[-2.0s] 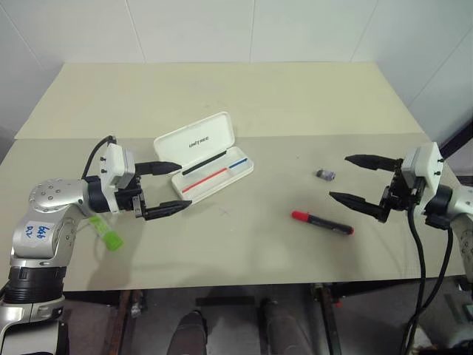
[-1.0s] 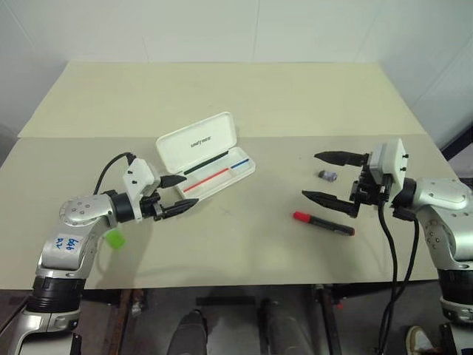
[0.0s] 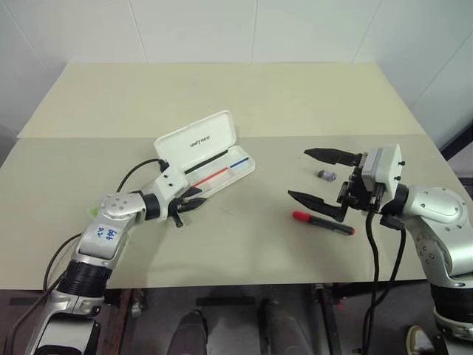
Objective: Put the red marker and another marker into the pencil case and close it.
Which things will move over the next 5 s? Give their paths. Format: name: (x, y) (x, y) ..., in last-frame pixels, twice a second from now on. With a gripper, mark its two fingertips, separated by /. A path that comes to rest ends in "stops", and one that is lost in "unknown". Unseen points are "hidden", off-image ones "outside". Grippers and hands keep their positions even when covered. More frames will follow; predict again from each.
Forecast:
white pencil case: (205, 157) (212, 158) (224, 176) (233, 192) stops
red-capped black marker: (323, 223) (323, 223) (323, 223) (323, 223) (323, 223) (323, 223) (323, 219) (322, 211) (299, 207) (262, 204) (231, 202)
left gripper: (202, 190)/(207, 199) (205, 198)/(209, 203) (206, 213)/(208, 217) (209, 225)/(208, 232) (204, 208)/(204, 230) (178, 187)/(181, 223) (163, 167)/(171, 205) (165, 158)/(173, 197) (166, 156)/(175, 195) (167, 156)/(176, 195) (171, 158)/(181, 195)
right gripper: (304, 152)/(287, 192) (304, 146)/(287, 188) (303, 150)/(288, 191) (303, 152)/(288, 192) (302, 156)/(288, 194) (336, 177)/(323, 211) (354, 202)/(344, 227) (343, 211)/(336, 222) (319, 209)/(315, 218) (284, 201)/(283, 213) (252, 196)/(250, 208)

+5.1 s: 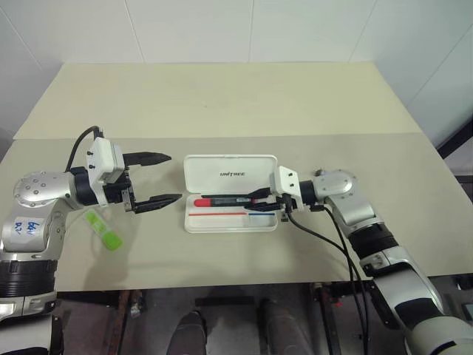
green highlighter: (105, 229) (105, 229) (105, 229) (106, 228) (110, 227) (108, 228) (109, 222) (140, 188) (186, 160) (223, 214) (225, 219)
left gripper: (171, 158)/(183, 195) (174, 157)/(184, 195) (167, 157)/(182, 191) (123, 164)/(158, 177) (86, 222)/(125, 211) (101, 240)/(125, 231) (107, 233)/(122, 228) (131, 199)/(144, 201) (170, 166)/(183, 178) (209, 208)/(210, 225) (213, 212)/(212, 226)
right gripper: (246, 195)/(244, 207) (239, 186)/(240, 213) (246, 166)/(244, 205) (280, 155)/(272, 192) (272, 153)/(265, 190) (268, 150)/(263, 188) (269, 149)/(262, 188) (278, 152)/(269, 189) (292, 156)/(280, 192) (310, 158)/(296, 195) (310, 158)/(295, 195)

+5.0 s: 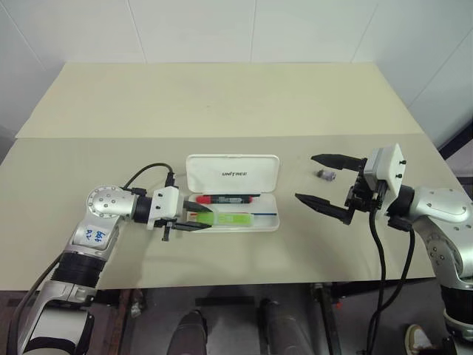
left gripper: (213, 212)/(212, 226) (210, 211)/(209, 225) (211, 207)/(211, 225) (210, 202)/(210, 227) (210, 195)/(210, 224) (211, 186)/(212, 214) (210, 188)/(211, 216) (208, 186)/(210, 213) (213, 186)/(215, 217) (208, 170)/(212, 211) (198, 153)/(208, 192)
right gripper: (310, 158)/(295, 195) (310, 158)/(294, 194) (310, 157)/(293, 194) (310, 156)/(293, 193) (309, 155)/(292, 191) (306, 155)/(289, 191) (305, 154)/(289, 191) (305, 154)/(289, 190) (312, 155)/(296, 188) (333, 161)/(317, 186) (331, 162)/(316, 180)

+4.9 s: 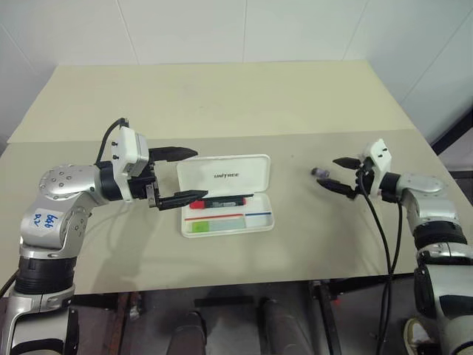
small purple eraser: (320, 173) (321, 173) (309, 172) (259, 209) (256, 219) (260, 220) (261, 220) (263, 222) stops
left gripper: (198, 153)/(208, 192) (197, 150)/(208, 190) (197, 150)/(208, 190) (193, 158)/(203, 197) (197, 160)/(205, 200) (196, 159)/(206, 199) (197, 158)/(207, 197) (196, 158)/(205, 193) (187, 158)/(191, 175) (171, 141)/(172, 143) (191, 163)/(191, 167)
right gripper: (333, 160)/(316, 180) (323, 169)/(313, 180) (312, 170)/(305, 177) (261, 205)/(259, 215) (257, 214)/(256, 225) (260, 214)/(259, 225) (258, 207)/(260, 225) (262, 188)/(262, 222) (290, 177)/(285, 212) (312, 167)/(302, 203) (308, 164)/(298, 199)

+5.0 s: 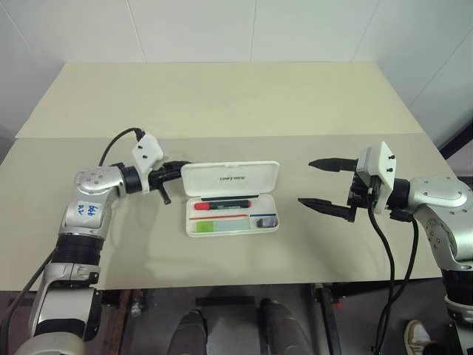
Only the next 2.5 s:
white pencil case: (231, 198) (232, 212) stops
left gripper: (191, 163)/(191, 167) (196, 188)/(196, 191) (208, 216)/(208, 219) (214, 215)/(214, 218) (199, 192)/(205, 209) (178, 163)/(191, 197)

